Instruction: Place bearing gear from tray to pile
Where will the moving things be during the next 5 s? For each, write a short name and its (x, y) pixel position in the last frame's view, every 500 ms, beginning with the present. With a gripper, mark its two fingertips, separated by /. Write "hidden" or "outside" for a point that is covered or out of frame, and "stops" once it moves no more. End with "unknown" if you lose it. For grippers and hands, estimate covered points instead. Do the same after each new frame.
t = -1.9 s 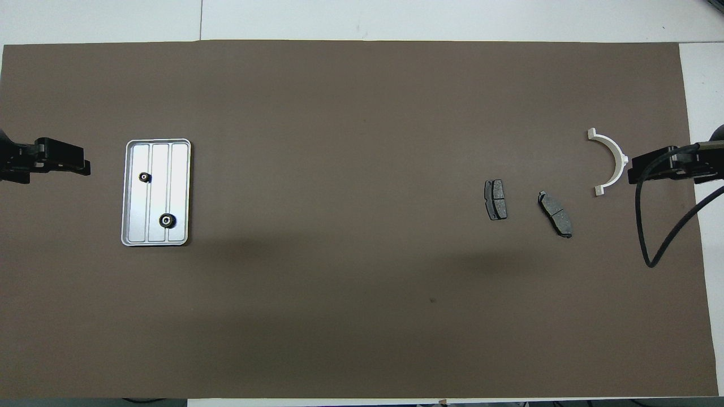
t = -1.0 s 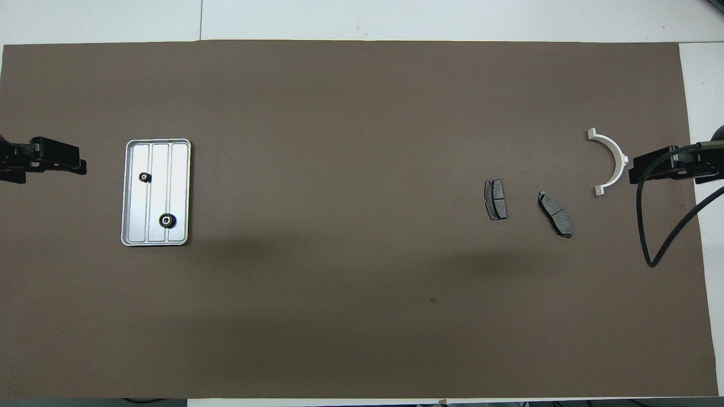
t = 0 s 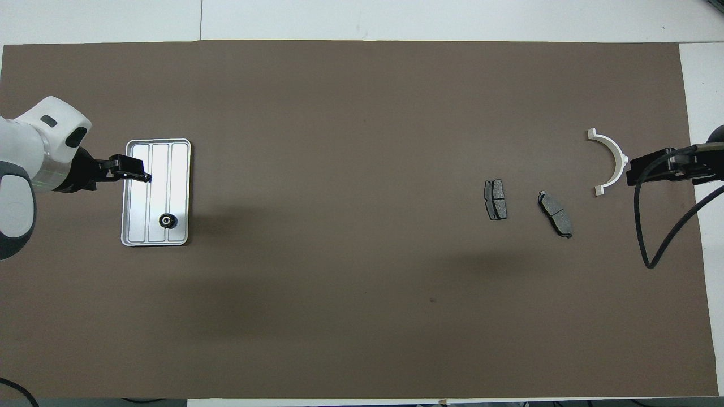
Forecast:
large black bearing gear: (167, 220) (167, 220) (167, 220) (167, 220) (167, 220) (167, 220) (167, 220) (167, 220) (167, 216) (182, 197) (205, 179)
robot's left gripper: (139, 174)/(93, 183) (159, 192)/(117, 200) (167, 201)/(133, 208) (174, 210)/(143, 216) (175, 212)/(146, 217) (177, 214)/(148, 219) (176, 216)/(152, 220) (177, 217)/(153, 221) (173, 218)/(158, 220) (171, 194)/(156, 197) (237, 173)/(222, 179)

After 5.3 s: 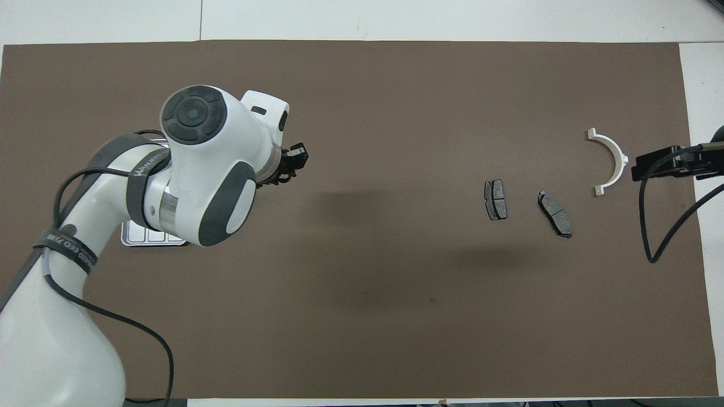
robot's left gripper: (289, 171)/(275, 178) (373, 192)/(360, 201) (382, 196)/(370, 205) (379, 196)/(367, 205) (379, 196)/(368, 205) (379, 196)/(367, 205) (379, 193)/(360, 208) (352, 165)/(320, 191) (286, 144)/(248, 162) (217, 147)/(183, 153) (163, 161)/(133, 163)
robot's right gripper: (698, 172)/(637, 173) (701, 169)/(641, 170) (693, 169)/(634, 170) (683, 170)/(626, 172) (683, 171)/(626, 172) (680, 170)/(623, 172) (679, 171)/(622, 172) (678, 167)/(621, 169) (609, 144)/(556, 146) (523, 128)/(476, 129) (440, 149)/(398, 145)

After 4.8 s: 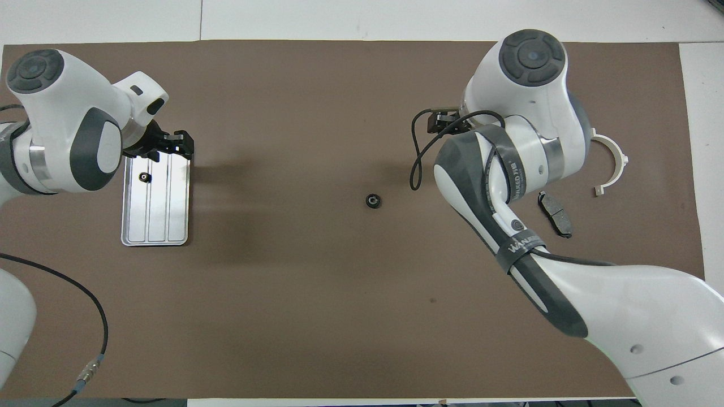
robot's left gripper: (186, 154)/(156, 156) (147, 164)/(122, 165) (148, 170)/(123, 172) (150, 172)/(125, 173) (151, 175)/(131, 177) (150, 176)/(134, 177) (148, 176)/(138, 177) (193, 150)/(183, 152) (278, 163)/(268, 167) (333, 183)/(324, 187) (365, 198)/(356, 202)
robot's right gripper: (485, 135)/(441, 133) (411, 163)/(370, 159) (387, 178)/(347, 177) (391, 193)/(352, 192) (396, 205)/(357, 204) (390, 205)/(352, 205) (388, 205)/(355, 204) (385, 201)/(365, 201) (387, 194)/(373, 194) (468, 150)/(452, 150) (580, 129)/(562, 132)

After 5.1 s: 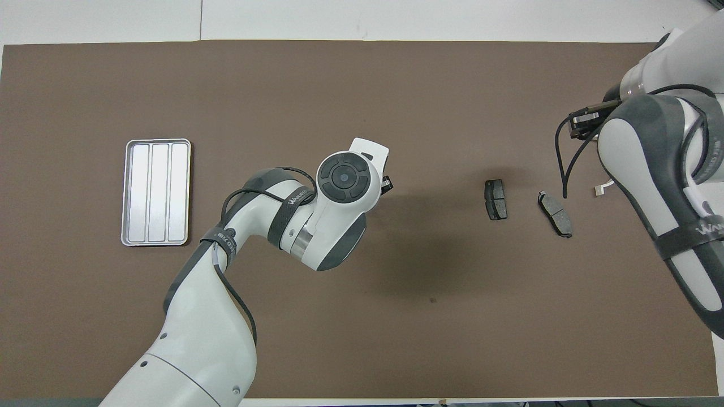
robot's left gripper: (367, 196)/(358, 200) (373, 189)/(365, 194) (376, 183)/(343, 200) (308, 146)/(269, 170) (179, 149)/(129, 170) (88, 185)/(28, 207) (76, 203)/(16, 223) (80, 185)/(22, 203) (83, 184)/(26, 202) stops
robot's right gripper: (592, 129)/(574, 132) (612, 137)/(595, 141) (602, 142)/(586, 145) (587, 144)/(572, 148) (576, 149)/(562, 152) (574, 151)/(560, 154) (575, 151)/(556, 156) (575, 136)/(537, 146) (505, 151)/(459, 153) (427, 185)/(380, 185) (409, 181)/(365, 182)

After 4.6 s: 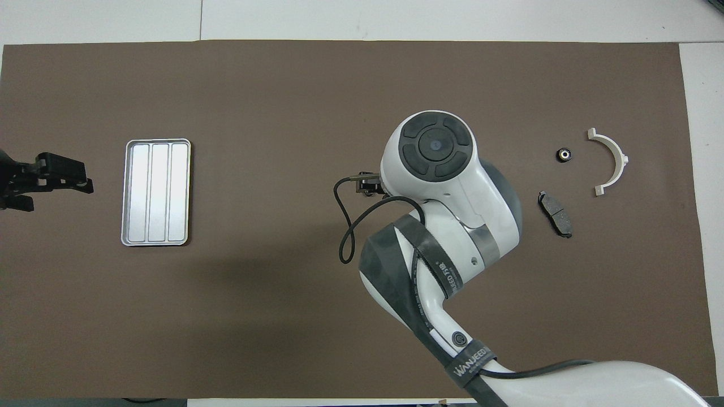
robot's right gripper: (422, 188)/(375, 188) (408, 181)/(365, 181) (402, 182)/(363, 183) (388, 188)/(349, 190) (387, 187)/(352, 190) (384, 189)/(354, 191) (376, 188)/(366, 189) (442, 144)/(432, 145) (548, 120)/(538, 123) (546, 135)/(536, 139) (540, 154)/(531, 157)

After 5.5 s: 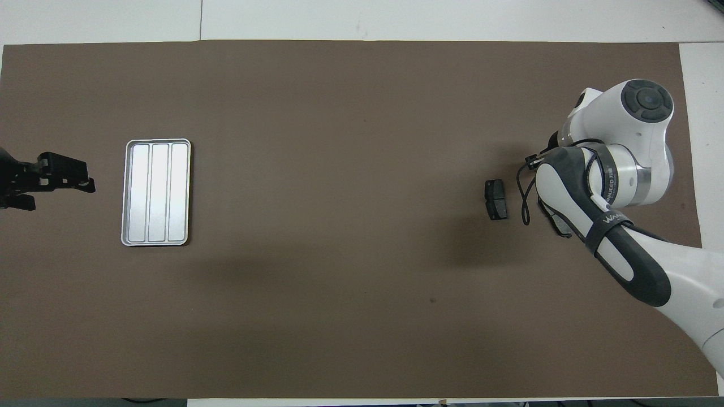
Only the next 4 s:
robot's right gripper: (545, 162)/(536, 165) (537, 161)/(528, 164) (539, 157)/(514, 166) (560, 136)/(518, 147) (637, 131)/(582, 143) (688, 138)/(624, 150) (695, 167)/(631, 172) (690, 169)/(626, 173) (690, 171)/(626, 174)

